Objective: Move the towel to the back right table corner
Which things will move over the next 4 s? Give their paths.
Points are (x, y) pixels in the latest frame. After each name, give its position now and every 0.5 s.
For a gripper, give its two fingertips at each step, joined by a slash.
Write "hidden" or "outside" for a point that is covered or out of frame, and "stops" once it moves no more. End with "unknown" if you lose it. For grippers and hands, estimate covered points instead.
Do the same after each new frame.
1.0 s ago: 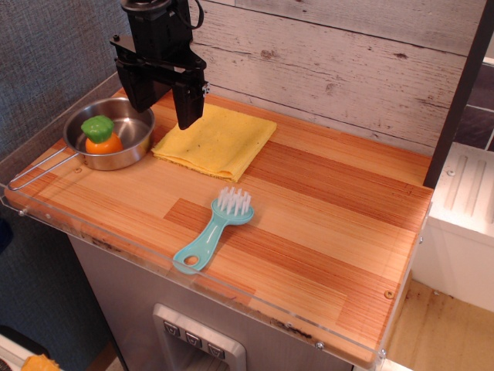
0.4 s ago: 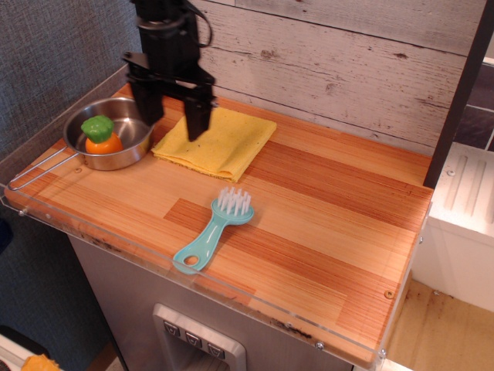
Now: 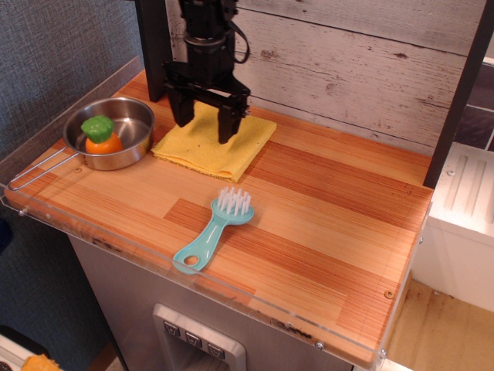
yellow folded towel: (215, 141) (216, 140) (216, 140) (271, 157) (327, 173) (349, 180) stops
black robot gripper: (183, 125)/(224, 142) (191, 128)/(230, 143) (192, 130)/(232, 145) (246, 140)/(290, 157) (300, 150)/(348, 169) (320, 110)/(375, 127) (271, 77)/(325, 94) (216, 94)/(266, 113) (197, 98)/(246, 117)

